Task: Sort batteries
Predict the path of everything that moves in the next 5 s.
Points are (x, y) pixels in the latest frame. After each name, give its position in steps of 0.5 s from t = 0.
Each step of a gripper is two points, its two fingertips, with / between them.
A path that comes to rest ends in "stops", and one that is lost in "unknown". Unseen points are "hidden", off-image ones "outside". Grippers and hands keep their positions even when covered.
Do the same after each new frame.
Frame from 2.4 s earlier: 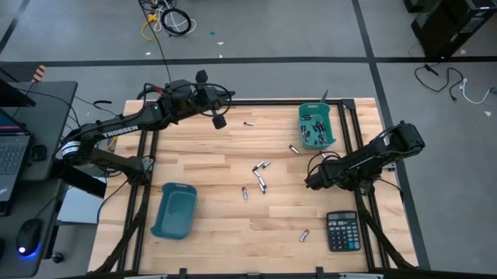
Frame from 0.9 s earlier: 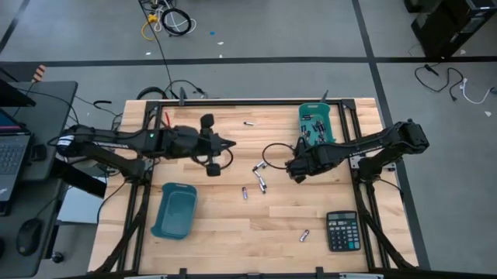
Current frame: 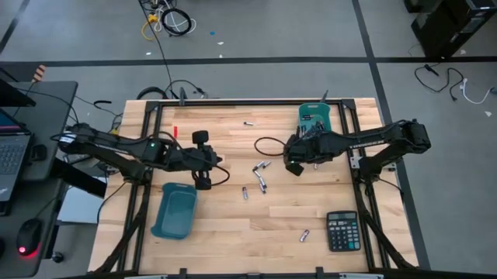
black and silver battery: (315, 165) hidden hidden (315, 165) hidden hidden hidden hidden (259, 160) (255, 156) (253, 154)
robot's left gripper: (221, 159)/(221, 159) (238, 162)/(238, 162) (245, 162)/(245, 162) (245, 150)/(245, 150) (241, 147)/(241, 147) (241, 147)/(241, 147) (243, 157)/(243, 157) (245, 170)/(245, 170) (251, 158)/(251, 165) (252, 150)/(252, 160) (252, 148)/(253, 158)
robot's right gripper: (298, 149)/(298, 149) (304, 146)/(304, 146) (314, 156)/(315, 155) (317, 159)/(322, 156) (318, 168)/(325, 164) (311, 171)/(317, 168) (312, 171)/(313, 170) (289, 166)/(290, 165) (260, 162)/(261, 160) (255, 158)/(255, 156) (254, 156)/(254, 155)

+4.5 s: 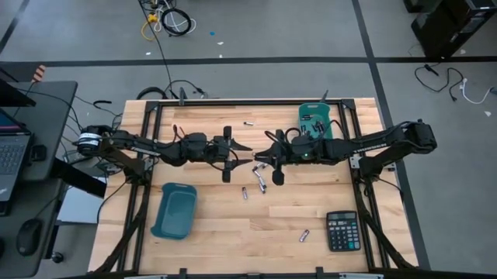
black and silver battery: (255, 156) (253, 154) (253, 152) (252, 151) (253, 149) (254, 148) (253, 146) (251, 143) (229, 155) (196, 181) (181, 205)
robot's left gripper: (252, 150)/(252, 160) (252, 148)/(253, 158) (253, 146)/(253, 156) (254, 144)/(255, 154) (254, 143)/(255, 150) (255, 145)/(255, 149) (254, 142)/(254, 145) (249, 139)/(250, 142) (230, 151)/(230, 154) (198, 175)/(199, 175) (183, 200)/(185, 201)
robot's right gripper: (255, 158)/(255, 156) (254, 156)/(254, 155) (253, 154)/(254, 153) (253, 153)/(253, 151) (253, 152)/(253, 150) (253, 151)/(253, 150) (253, 151)/(254, 147) (254, 151)/(254, 146) (257, 146)/(258, 141) stops

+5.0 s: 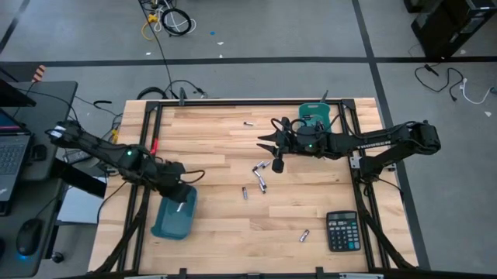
robot's left gripper: (183, 200)/(185, 201) (180, 204)/(183, 205) (180, 206)/(185, 209) (203, 156)/(206, 160) (235, 123)/(237, 130) (247, 117)/(249, 123) (247, 124)/(247, 129) (247, 123)/(248, 128) (246, 124)/(246, 129) (245, 128)/(245, 128) (252, 126)/(252, 126)
robot's right gripper: (257, 144)/(258, 139) (257, 144)/(258, 139) (258, 140)/(260, 135) (265, 123)/(266, 121) (287, 120)/(288, 118) (290, 128)/(292, 126) (292, 124)/(293, 122) (292, 122)/(294, 120) (292, 122)/(294, 119) (292, 122)/(293, 120) (295, 116)/(296, 114)

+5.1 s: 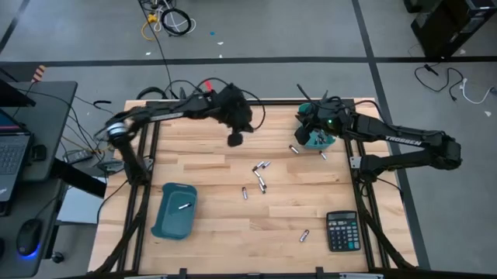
robot's left gripper: (252, 130)/(252, 130) (207, 177)/(207, 178) (174, 206)/(174, 207) (174, 200)/(174, 204) (185, 195)/(185, 201) (236, 173)/(235, 177) (242, 185)/(240, 189) (247, 191)/(244, 194) stops
robot's right gripper: (296, 116)/(297, 114) (291, 121)/(292, 120) (286, 128)/(287, 126) (284, 133)/(285, 130) stops

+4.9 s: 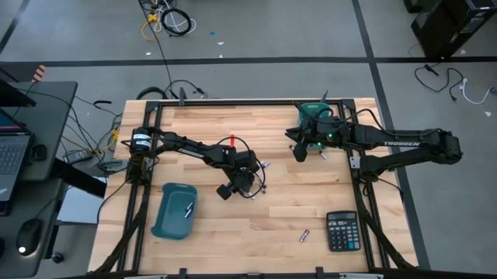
silver battery: (250, 195) (250, 193) (251, 192) (250, 193) hidden (203, 191) (196, 194) (188, 197) (182, 200) (183, 200) hidden
robot's left gripper: (248, 190)/(243, 195) (253, 190)/(247, 195) (252, 192)/(249, 195) (250, 192)/(249, 192) (242, 185)/(241, 186) (202, 190)/(202, 191) (172, 208)/(173, 210) (180, 200)/(181, 201) (180, 201)/(182, 203) (181, 201)/(186, 206) (203, 172)/(207, 180)
robot's right gripper: (285, 134)/(286, 132) (285, 134)/(286, 132) (285, 135)/(286, 133) (285, 135)/(286, 133) (285, 135)/(286, 132) (284, 133)/(285, 131) (284, 132)/(285, 130) (284, 132)/(285, 129) (283, 131)/(284, 129) (283, 131)/(284, 129) (275, 133)/(276, 131)

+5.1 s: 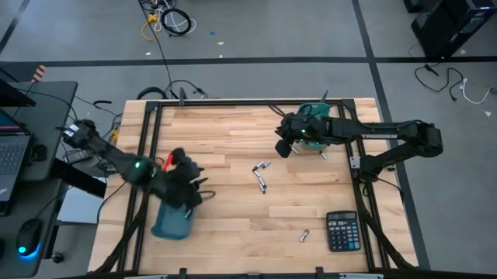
silver battery: (294, 149) (294, 149) (294, 149) hidden hidden hidden hidden hidden hidden hidden (251, 153)
robot's left gripper: (204, 170)/(207, 178) (228, 152)/(229, 160) (235, 128)/(238, 136) (234, 126)/(237, 134) (229, 124)/(233, 131) (228, 126)/(231, 134) (227, 127)/(231, 134) (228, 127)/(231, 134) (235, 141)/(237, 149) (248, 145)/(250, 153) (251, 146)/(252, 154)
robot's right gripper: (275, 133)/(276, 131) (284, 141)/(286, 139) (285, 145)/(287, 141) (289, 151)/(289, 144) (291, 150)/(291, 142) (290, 150)/(290, 142) (295, 153)/(294, 145) (295, 154)/(295, 148) (288, 150)/(288, 149) (259, 152)/(258, 151) (252, 152)/(252, 151)

